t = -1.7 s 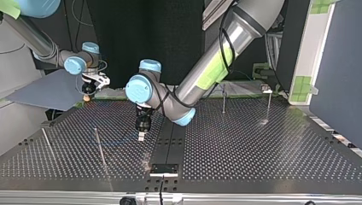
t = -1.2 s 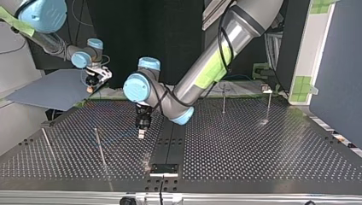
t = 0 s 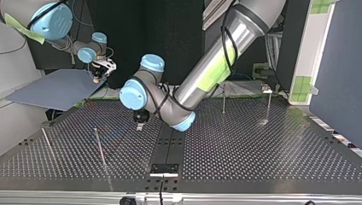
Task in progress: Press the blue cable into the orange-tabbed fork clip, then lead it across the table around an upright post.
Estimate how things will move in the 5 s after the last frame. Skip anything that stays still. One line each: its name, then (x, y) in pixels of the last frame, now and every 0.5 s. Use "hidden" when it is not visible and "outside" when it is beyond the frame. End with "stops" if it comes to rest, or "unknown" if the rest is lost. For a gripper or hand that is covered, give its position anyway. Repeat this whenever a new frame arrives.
blue cable: (118, 133) (116, 131) (115, 130) (113, 131) (111, 133) (109, 133) (107, 132) (108, 133) (111, 134) (111, 133) (113, 131)
robot's left gripper: (140, 124) (138, 121) (132, 118) (125, 120) (116, 125) (111, 128) (109, 126) (110, 126) (117, 127) (117, 127) (110, 117)

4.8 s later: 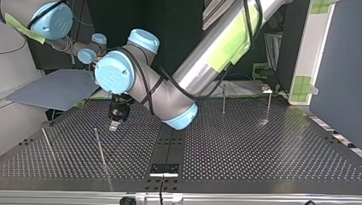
blue cable: (111, 131) (115, 130) (118, 128) (123, 125) (128, 122) (135, 116) (138, 114) stops
robot's left gripper: (114, 123) (107, 115) (124, 127) (132, 129) (141, 124) (148, 112) (155, 102) (164, 91) (181, 79) (199, 68) (207, 55)

